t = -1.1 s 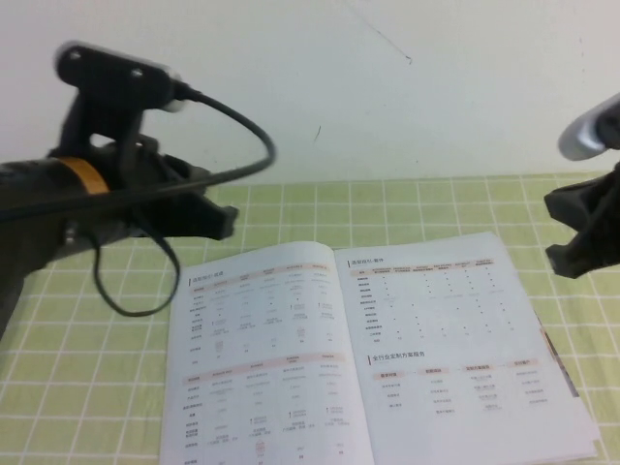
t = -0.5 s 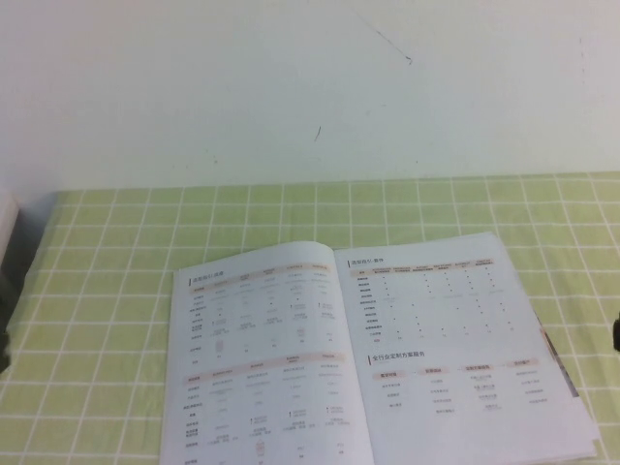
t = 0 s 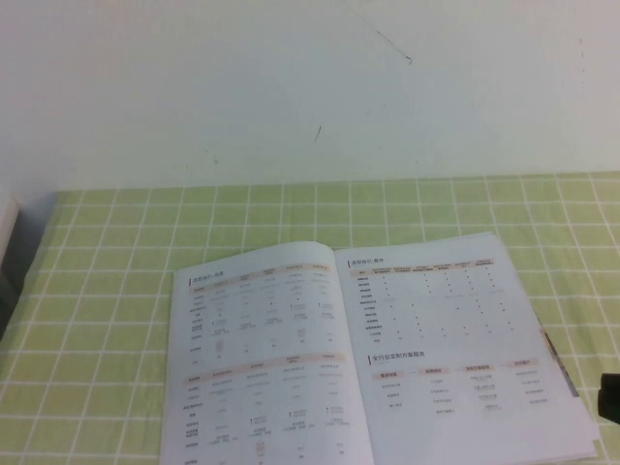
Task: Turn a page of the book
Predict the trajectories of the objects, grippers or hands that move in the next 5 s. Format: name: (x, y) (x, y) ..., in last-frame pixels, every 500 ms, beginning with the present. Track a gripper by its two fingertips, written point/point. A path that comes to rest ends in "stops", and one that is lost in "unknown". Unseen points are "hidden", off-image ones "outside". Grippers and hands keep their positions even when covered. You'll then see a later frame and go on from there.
robot's right gripper: (591, 376)/(591, 376) (594, 357)/(594, 357) (598, 369)/(598, 369) outside outside outside stops

